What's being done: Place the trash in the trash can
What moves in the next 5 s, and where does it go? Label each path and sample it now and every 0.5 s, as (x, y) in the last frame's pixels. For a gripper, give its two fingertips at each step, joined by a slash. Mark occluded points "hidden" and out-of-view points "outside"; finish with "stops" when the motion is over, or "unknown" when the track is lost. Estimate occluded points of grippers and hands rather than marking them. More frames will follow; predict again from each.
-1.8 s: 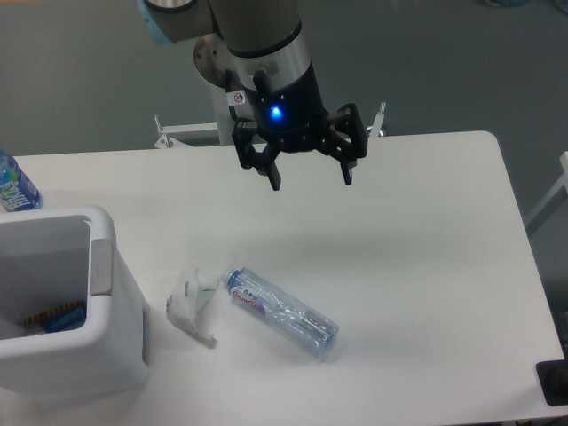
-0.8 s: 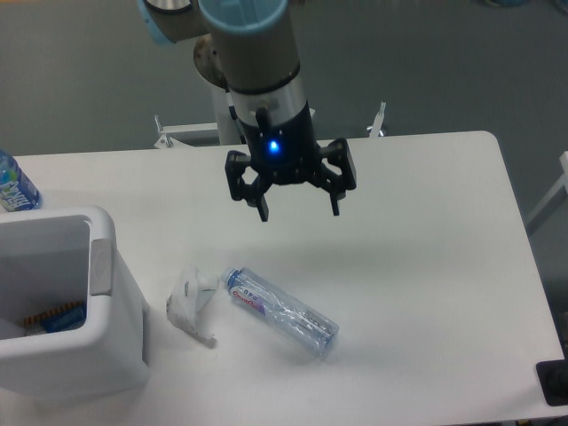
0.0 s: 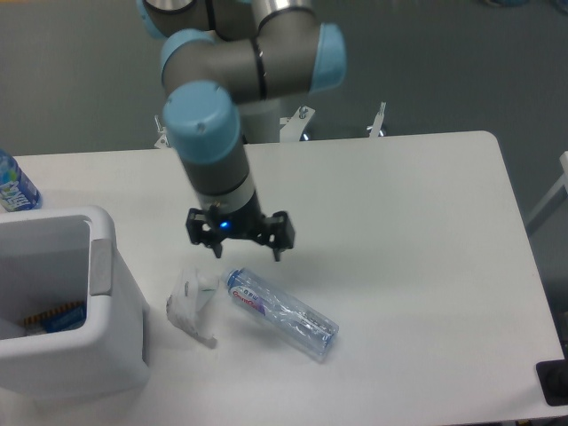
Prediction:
crumpled white wrapper: (191, 305) (191, 305) (191, 305) (193, 312) (205, 332) (198, 345) (162, 343) (45, 307) (51, 307) (59, 310) (57, 311)
gripper: (277, 256)/(223, 253) (239, 255)/(193, 239) (221, 276)/(176, 260) (201, 278)/(199, 278) (199, 290)/(199, 290) (209, 311)/(209, 311) (165, 283)/(165, 283) (44, 255)/(44, 255) (53, 242)/outside (147, 255)/(69, 246) (282, 267)/(227, 288)

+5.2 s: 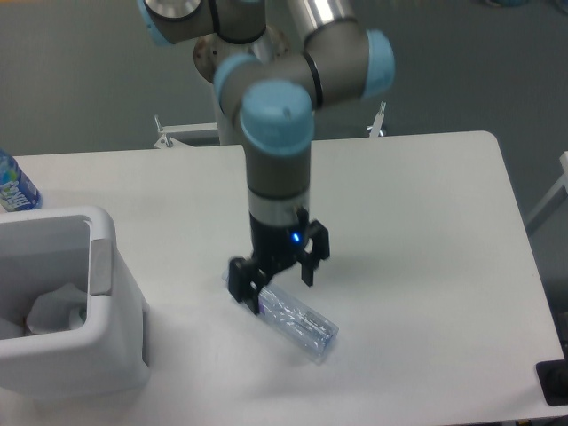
clear plastic bottle: (282, 312) (282, 312) (282, 312) (282, 312) (282, 312) (282, 312) (282, 307) (283, 308) (290, 316) (288, 322) (230, 308)
gripper: (308, 279)/(259, 304) (327, 308)/(284, 336) (346, 322)/(306, 352) (346, 324)/(307, 354) (346, 328)/(308, 358) (340, 331)/(310, 355) (336, 331)/(310, 353) (333, 335)/(313, 351) (346, 349)/(324, 367) (372, 357)/(345, 376) (321, 344)/(281, 360)

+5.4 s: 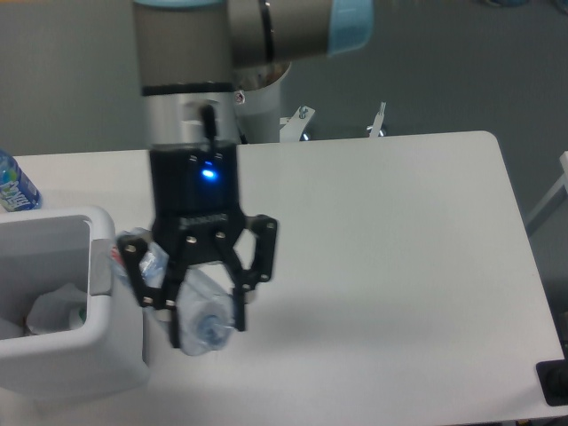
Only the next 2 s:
clear plastic bottle: (179, 296) (121, 296) (87, 306) (54, 316) (43, 321)
gripper: (228, 327)/(180, 339) (133, 329)/(79, 336) (65, 351)/(1, 356) (87, 331)/outside (185, 283)/(95, 294)

